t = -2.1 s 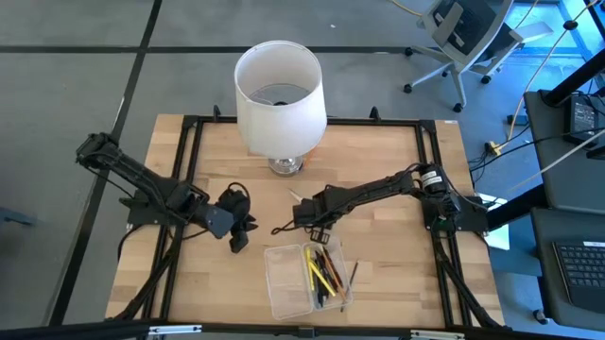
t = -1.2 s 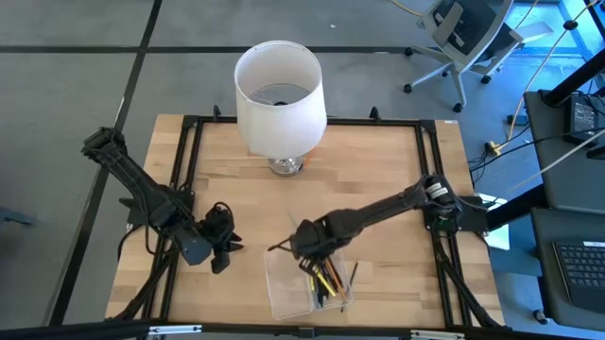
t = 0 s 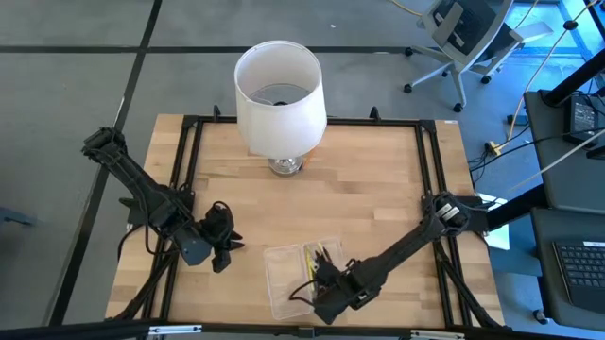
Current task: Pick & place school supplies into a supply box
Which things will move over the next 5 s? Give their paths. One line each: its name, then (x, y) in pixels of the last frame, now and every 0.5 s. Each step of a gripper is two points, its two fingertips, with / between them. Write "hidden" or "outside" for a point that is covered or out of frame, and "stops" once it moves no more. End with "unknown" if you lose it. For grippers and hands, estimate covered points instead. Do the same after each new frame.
robot's right gripper: (332, 297)/(335, 293) (335, 295)/(338, 291) (332, 292)/(336, 287) (331, 294)/(335, 288) (329, 291)/(334, 285) (329, 291)/(333, 286) (327, 293)/(334, 285) (326, 292)/(333, 281) (322, 292)/(326, 279) (319, 287)/(323, 273) (315, 292)/(318, 278)

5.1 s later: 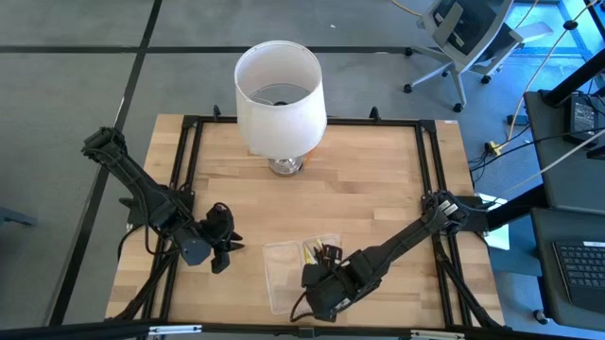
robot's left gripper: (243, 240)/(244, 246) (243, 241)/(245, 247) (243, 239)/(245, 248) (243, 238)/(245, 249) (243, 238)/(245, 249) (247, 235)/(249, 246) (258, 217)/(263, 227) (266, 207)/(271, 216) (268, 196)/(275, 203) stops
robot's right gripper: (314, 292)/(316, 277) (292, 306)/(291, 291) (286, 307)/(284, 292) (271, 296)/(269, 281) (295, 277)/(293, 262) (333, 242)/(332, 229) (352, 202)/(352, 190) (351, 178)/(353, 167) (348, 161)/(350, 151) (343, 140)/(342, 129) (336, 134)/(336, 124)

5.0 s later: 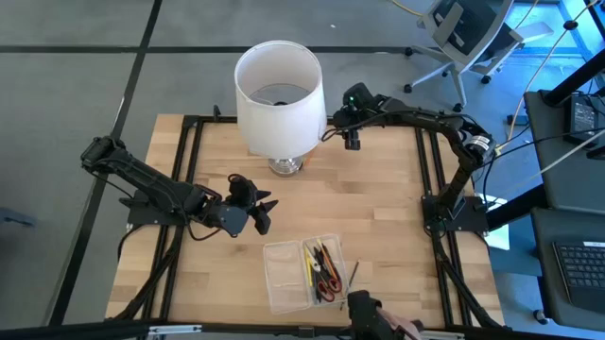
orange pencil: (311, 152) (311, 152) (311, 152) (311, 152) (311, 152) (311, 151) (310, 150) (310, 149) (332, 152) (354, 154) (375, 156)
robot's right gripper: (336, 134)/(336, 124) (330, 134)/(327, 124) (328, 132)/(325, 121) (324, 139)/(323, 129) (312, 134)/(314, 126) (314, 137)/(318, 129) (315, 141)/(320, 133) (315, 145)/(318, 137) (308, 149)/(312, 141) (314, 155)/(317, 147) (357, 144)/(365, 138)

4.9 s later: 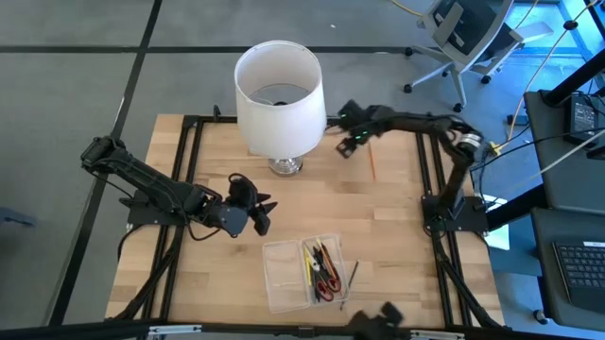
orange pencil: (372, 156) (390, 158) (408, 161) (411, 165) (410, 163) (406, 162) (395, 166) (375, 180) (350, 199) (345, 201) (340, 203)
robot's left gripper: (271, 197)/(277, 203) (271, 199)/(277, 205) (271, 200)/(276, 206) (271, 200)/(276, 206) (271, 201)/(276, 208) (271, 203)/(276, 210) (271, 205)/(276, 211) (271, 207)/(276, 213) stops
robot's right gripper: (346, 145)/(353, 139) (373, 148)/(382, 145) (390, 151)/(400, 147) (406, 171)/(416, 169) (401, 175)/(411, 173) (398, 175)/(405, 173) (396, 176)/(397, 175) (381, 189)/(381, 187) (363, 207)/(363, 206) (353, 208)/(353, 206) (354, 209)/(354, 207)

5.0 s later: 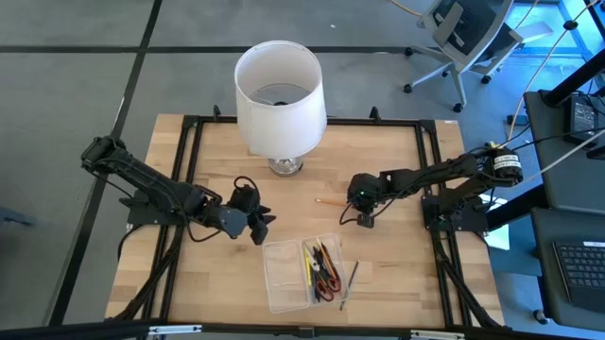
robot's left gripper: (271, 211)/(276, 217) (271, 211)/(276, 217) (271, 211)/(276, 217) (271, 211)/(276, 217) (271, 211)/(276, 217) (271, 211)/(276, 217) (271, 211)/(276, 217) (271, 211)/(276, 217) (271, 211)/(276, 217) (276, 207)/(281, 214) (301, 198)/(303, 206)

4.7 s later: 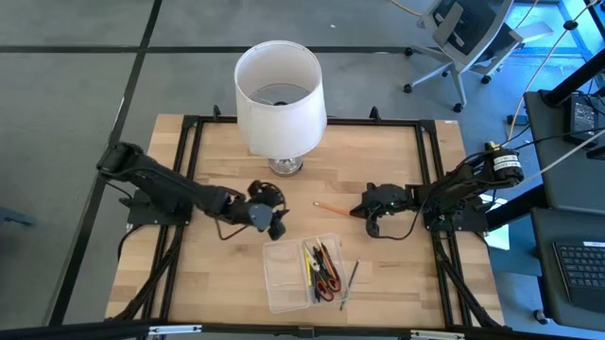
orange pencil: (338, 211) (338, 211) (339, 211) (339, 211) (339, 211) (340, 210) (344, 209) (336, 229) (325, 258) (323, 270) (325, 274)
robot's left gripper: (285, 202)/(289, 210) (309, 198)/(310, 207) (318, 197)/(317, 205) (317, 203)/(315, 209) (314, 207)/(314, 207) (316, 205)/(316, 206) (318, 203)/(318, 203) (317, 214)/(317, 215) (307, 248)/(307, 248) (302, 256)/(302, 256) (308, 251)/(307, 251)
robot's right gripper: (352, 216)/(352, 214) (352, 216)/(352, 214) (352, 216)/(352, 215) (352, 216)/(352, 215) (350, 216)/(350, 214) (341, 215)/(341, 213) (345, 199)/(344, 197) (359, 185)/(358, 183) (357, 187)/(356, 185) (356, 191)/(355, 190) (356, 197)/(355, 195)

